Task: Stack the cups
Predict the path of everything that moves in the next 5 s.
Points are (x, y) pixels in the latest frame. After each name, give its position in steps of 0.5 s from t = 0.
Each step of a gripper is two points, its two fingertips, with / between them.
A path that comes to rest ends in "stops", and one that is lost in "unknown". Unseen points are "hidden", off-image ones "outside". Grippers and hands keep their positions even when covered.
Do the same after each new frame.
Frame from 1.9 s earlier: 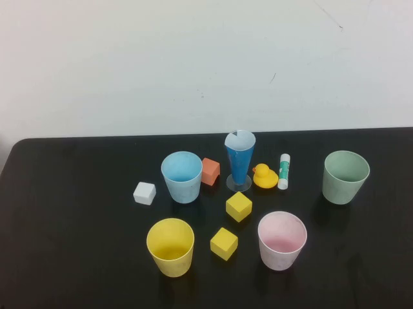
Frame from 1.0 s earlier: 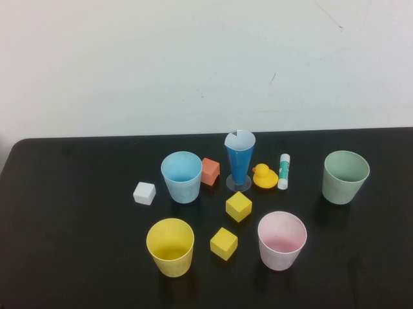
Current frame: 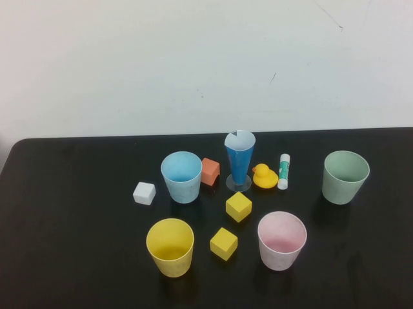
yellow cup: (170, 247) (170, 247) (170, 247) (170, 247) (170, 247) (169, 248) (172, 247) (187, 193) (181, 153) (180, 156) (195, 192)
light blue cup: (182, 177) (182, 177) (182, 177) (182, 177) (182, 177) (182, 177) (182, 177) (182, 177) (182, 177) (180, 174) (191, 192)
robot's left gripper: outside outside outside (89, 116)/(89, 116) (145, 167)/(152, 172) (143, 215)/(169, 227) (155, 250)/(159, 252) (174, 170)/(174, 170) (167, 132)/(168, 132) (165, 127)/(173, 132) (162, 98)/(170, 102)

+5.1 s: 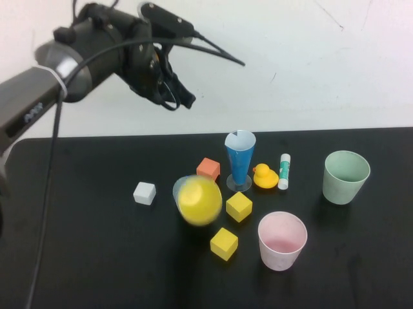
yellow cup: (199, 200) (206, 235) (196, 240) (189, 243) (182, 246) (176, 248) (171, 250) (166, 252) (163, 253) stops
light blue cup: (194, 196) (197, 224) (188, 229) (182, 231) (177, 233) (172, 235) (166, 237) (162, 239) (159, 239) stops
yellow cube: (224, 244) (223, 268) stops
robot's left gripper: (163, 92)/(167, 95) (167, 121)/(167, 121) (147, 93)/(148, 94) (82, 142)/(83, 142) (17, 221)/(17, 221) (36, 257)/(36, 257) outside outside stops

